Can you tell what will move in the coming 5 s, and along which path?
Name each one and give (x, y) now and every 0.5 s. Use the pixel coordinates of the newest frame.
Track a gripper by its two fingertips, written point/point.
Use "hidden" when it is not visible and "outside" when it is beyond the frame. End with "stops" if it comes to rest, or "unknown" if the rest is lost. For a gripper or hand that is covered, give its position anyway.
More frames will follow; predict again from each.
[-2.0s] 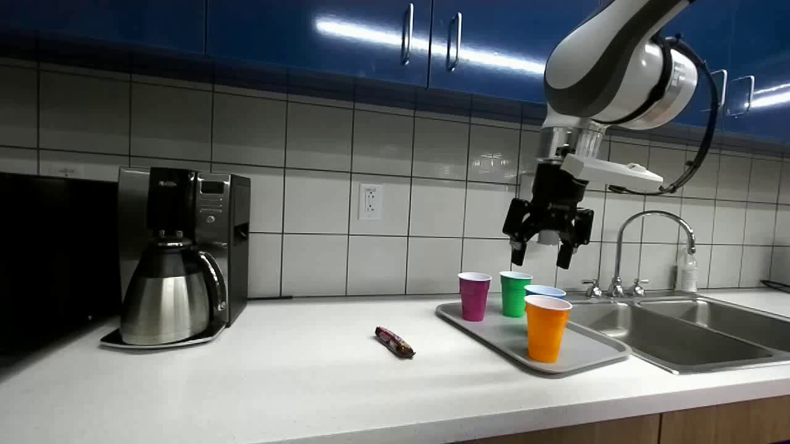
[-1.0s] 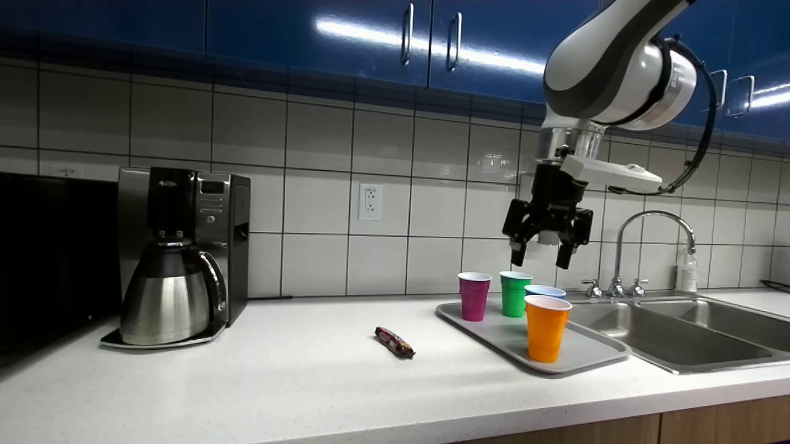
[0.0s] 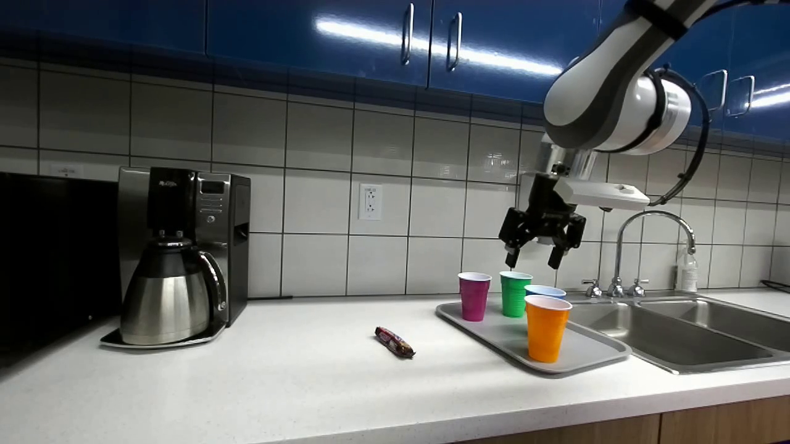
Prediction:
orange plastic cup: (547, 328) (547, 328) (547, 328) (547, 328) (547, 328) (547, 328) (544, 327) (541, 327) (537, 326) (531, 322) (522, 317)
gripper: (550, 266)/(512, 266) (554, 275)/(516, 276) (551, 279)/(514, 279) (547, 289)/(511, 289) (542, 300)/(506, 301) (540, 306)/(505, 307) (533, 311)/(510, 311) (523, 312)/(521, 312) (522, 308)/(520, 308) (516, 305)/(514, 305) (508, 298)/(506, 298)

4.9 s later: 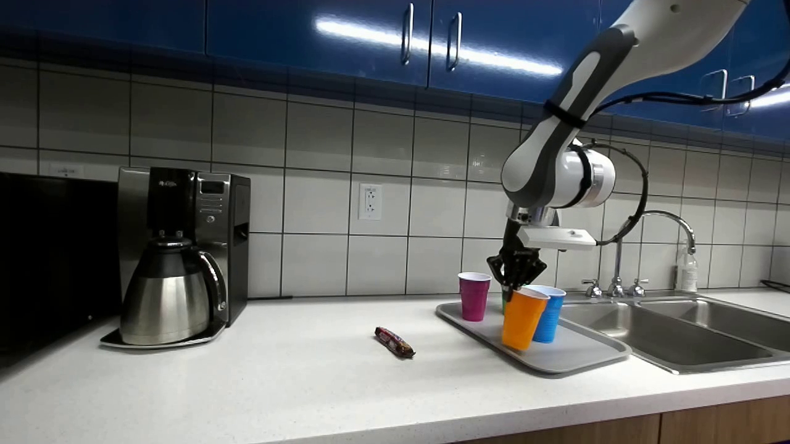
orange plastic cup: (523, 318) (512, 307) (497, 308) (478, 314) (472, 326) (471, 341) stops
gripper: (509, 300)/(507, 300) (498, 288)/(497, 288) (482, 289)/(480, 289) (462, 296)/(460, 296) (454, 308)/(452, 309) (454, 322)/(452, 323) (455, 328)/(450, 330) (464, 324)/(439, 333) (468, 316)/(432, 327) (461, 305)/(423, 312) (460, 285)/(422, 287)

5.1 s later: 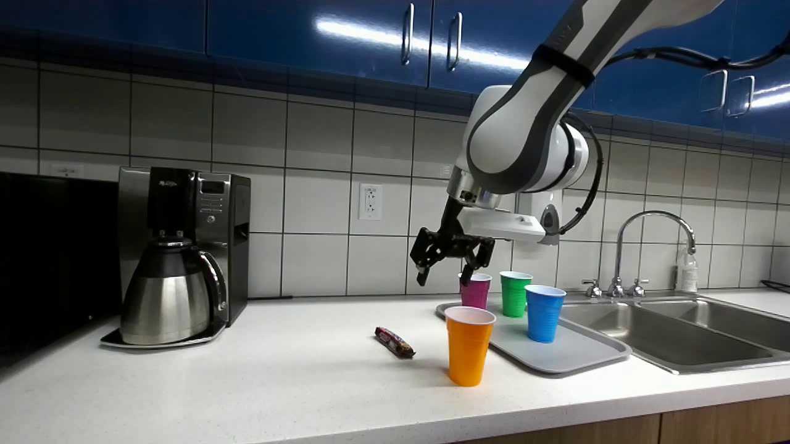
gripper: (460, 283)/(422, 284) (471, 265)/(433, 262) (492, 258)/(454, 253) (515, 257)/(479, 252) (534, 262)/(498, 258) (543, 268)/(507, 264) (546, 277)/(511, 275) (540, 287)/(506, 287) (538, 293)/(505, 292) (533, 298)/(509, 298) (524, 300)/(519, 300)

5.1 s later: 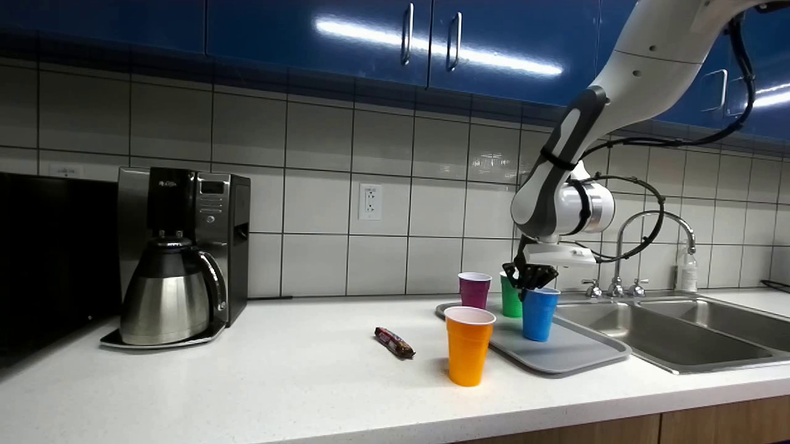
blue plastic cup: (538, 313) (537, 311) (524, 300) (511, 288) (495, 284) (477, 286) (459, 288) (453, 298) (449, 309) (445, 316) (442, 314)
gripper: (523, 299)/(521, 299) (522, 296)/(521, 296) (514, 286)/(513, 286) (499, 272)/(498, 272) (482, 263)/(480, 263) (459, 262)/(458, 262) (444, 271)/(443, 271) (438, 281)/(437, 281) (434, 293)/(432, 294) (430, 303)/(427, 304) (437, 300)/(417, 307)

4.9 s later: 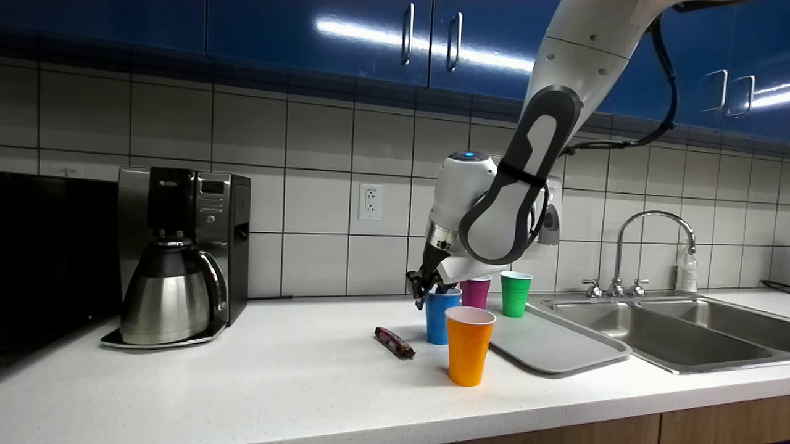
gripper: (435, 302)/(419, 307) (443, 293)/(413, 304) (442, 278)/(412, 286) (450, 262)/(421, 269) (466, 255)/(436, 260) (479, 259)/(447, 263) (497, 258)/(464, 257) (506, 260)/(471, 257) (506, 261)/(471, 257) (499, 268)/(467, 264) (498, 269)/(466, 266)

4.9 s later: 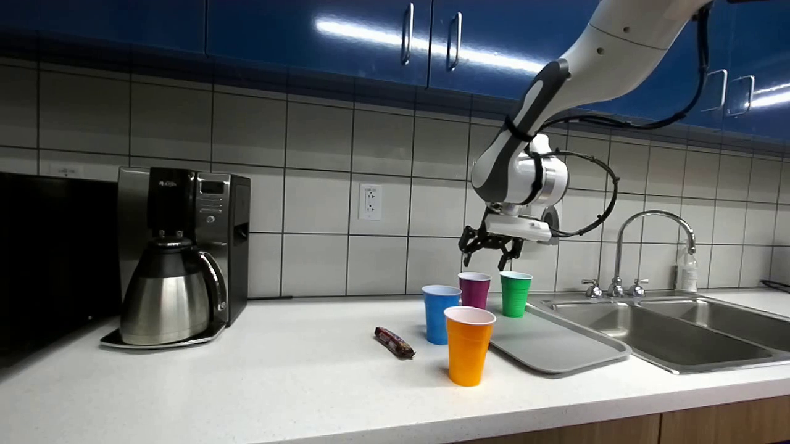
purple plastic cup: (474, 296) (474, 296) (474, 296) (474, 296) (474, 296) (474, 296) (474, 296) (473, 294) (468, 283) (459, 271) (445, 270)
gripper: (499, 269)/(467, 266) (491, 268)/(461, 266) (486, 270)/(456, 269) (480, 276)/(450, 275) (476, 282)/(447, 281) (471, 287)/(452, 287) (463, 288)/(461, 288) (462, 286)/(460, 286) (457, 273)/(456, 273) (448, 261)/(447, 260) (433, 260)/(432, 260)

